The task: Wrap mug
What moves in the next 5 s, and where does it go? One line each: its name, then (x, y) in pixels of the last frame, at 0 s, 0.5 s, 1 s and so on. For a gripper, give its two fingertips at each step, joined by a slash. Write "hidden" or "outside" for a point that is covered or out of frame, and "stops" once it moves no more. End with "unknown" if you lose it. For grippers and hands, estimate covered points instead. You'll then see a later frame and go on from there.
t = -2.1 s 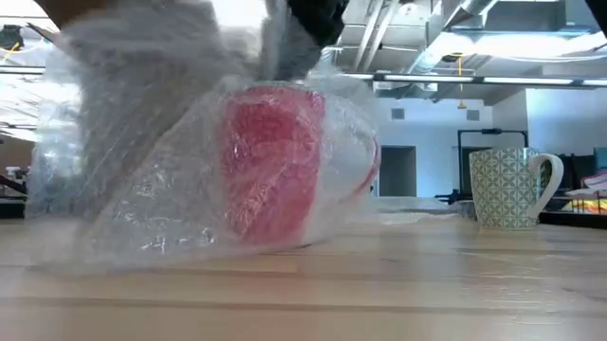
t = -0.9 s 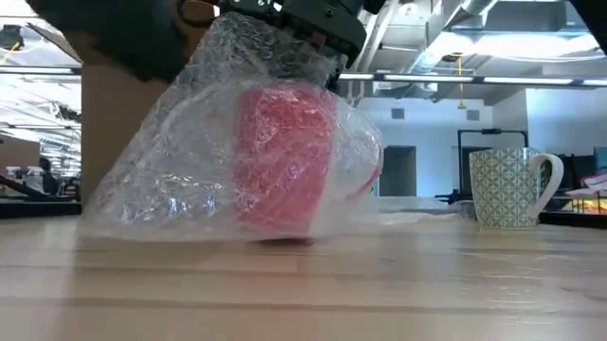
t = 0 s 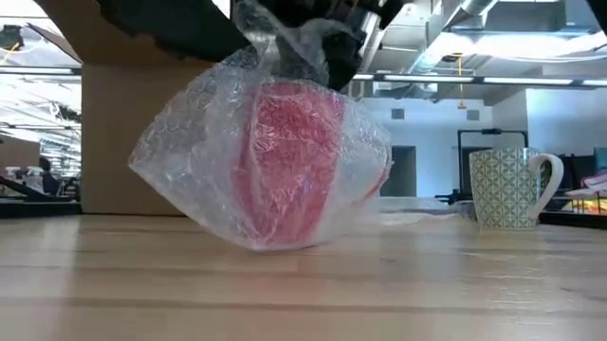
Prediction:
bubble wrap sheet: (269, 145) (268, 145) (267, 145) (267, 145) (261, 162) (280, 156) (272, 165) (274, 165) (278, 164) (281, 162) (282, 161)
left gripper: (260, 63)/(265, 57) (258, 63)/(263, 57) (258, 62)/(263, 56) (258, 62)/(263, 56) (224, 76)/(230, 68) (222, 85)/(229, 77) (221, 86)/(229, 77) (226, 86)/(233, 77) (232, 86)/(239, 78) (239, 89)/(246, 79) (247, 92)/(255, 82)
right gripper: (292, 137)/(302, 137) (286, 84)/(297, 84) outside outside (292, 123)/(303, 123) (294, 147)/(304, 147) (291, 113)/(302, 113) (304, 78)/(313, 77) (321, 42)/(328, 40) (328, 77)/(339, 80) (328, 159)/(348, 170)

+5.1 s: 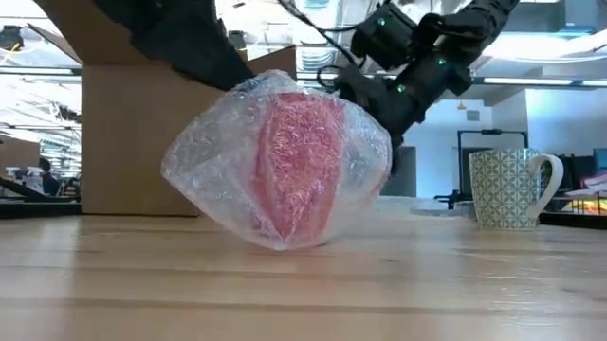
red mug: (302, 166) (303, 166) (305, 166) (307, 166) stops
bubble wrap sheet: (283, 161) (288, 161) (292, 161) (295, 161) (299, 162) (302, 162) (302, 161) (299, 161) (302, 163) (307, 164) (302, 166)
left gripper: (248, 93)/(256, 82) (257, 94)/(266, 82) (269, 89)/(279, 78) (265, 93)/(275, 82) (259, 97)/(269, 87) (249, 104)/(258, 95) (208, 135)/(217, 126) (193, 139)/(203, 131) (124, 160)/(141, 156) (110, 163)/(127, 158) (111, 163)/(129, 157)
right gripper: (328, 169)/(349, 180) (318, 136)/(327, 141) (304, 88)/(312, 93) (305, 95)/(314, 100) (308, 108)/(318, 111) (310, 123)/(320, 125) (306, 148)/(317, 149) (305, 115)/(315, 116) (305, 153)/(315, 154) (310, 127)/(321, 128) (304, 144)/(314, 145)

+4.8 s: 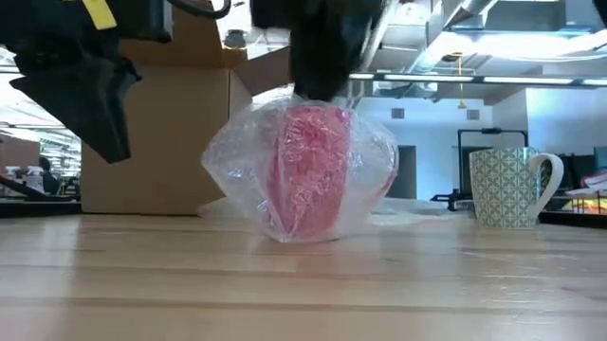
red mug: (312, 170) (310, 170) (314, 169) (315, 167) (325, 169) (329, 170) (328, 170) (328, 170) (348, 139) (397, 59) (428, 10)
bubble wrap sheet: (303, 166) (307, 166) (315, 165) (318, 163) (327, 164) (331, 165) (331, 165) (331, 165) (350, 135) (401, 58) (432, 10)
right gripper: (308, 120)/(319, 121) (300, 136)/(310, 137) (302, 104)/(313, 105) (312, 119)/(322, 120) (318, 108)/(328, 109) (322, 137)/(332, 138) (328, 126)/(331, 124) (344, 121)/(319, 110) (358, 183)/(305, 165) outside outside

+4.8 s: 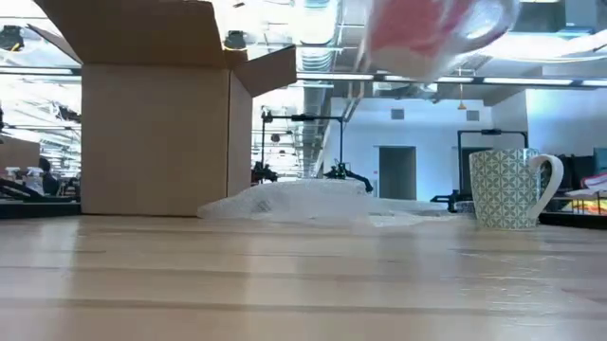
bubble wrap sheet: (324, 204) (333, 204) (341, 204) (358, 205) (397, 210) (413, 210) (438, 212) (440, 212) (449, 211) (469, 207) (491, 202)
cardboard box: (163, 118) (169, 119) (175, 120) (176, 116) (172, 104) (169, 106) (178, 106) (180, 106) (194, 98) (219, 99) (245, 104)
left gripper: outside outside outside (180, 86)/(187, 81) (161, 30)/(168, 24) outside outside outside outside outside outside

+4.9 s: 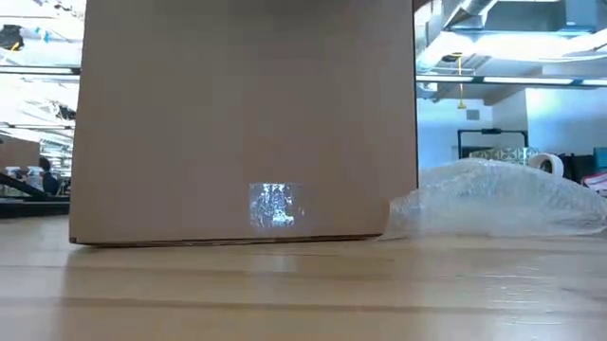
bubble wrap sheet: (491, 202) (491, 202) (494, 201) (483, 201) (474, 201) (474, 201) (474, 201) (474, 201) (473, 202) stops
left gripper: outside outside outside outside outside outside outside outside outside (145, 60)/(161, 42) (134, 88)/(144, 77)

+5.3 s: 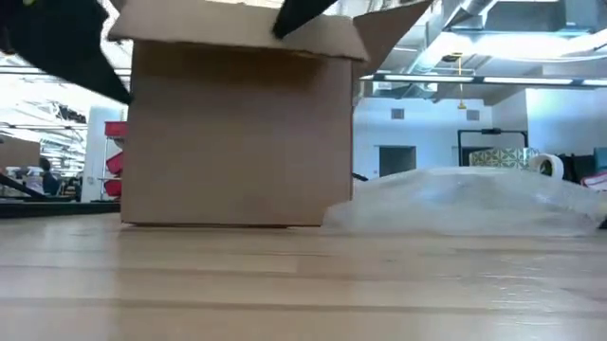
bubble wrap sheet: (467, 204) (450, 206) (448, 207) (445, 207) (443, 207) (441, 207) (439, 207) (436, 207) (436, 207) (408, 224) (389, 223)
cardboard box: (242, 116) (227, 124) (227, 121) (227, 120) (224, 121) (222, 121) (219, 121) (212, 126) stops
left gripper: (128, 105)/(134, 98) (66, 76)/(83, 73) (25, 26)/(34, 21) outside outside outside (286, 66)/(294, 60) (187, 66)/(194, 62) (172, 31)/(177, 29) (151, 26)/(156, 24) (152, 28)/(157, 27)
right gripper: (278, 38)/(273, 32) (229, 66)/(224, 60) outside outside outside outside (501, 151)/(477, 153) (469, 134)/(451, 141) (422, 159)/(415, 152) (448, 201)/(440, 194) (388, 146)/(381, 142)

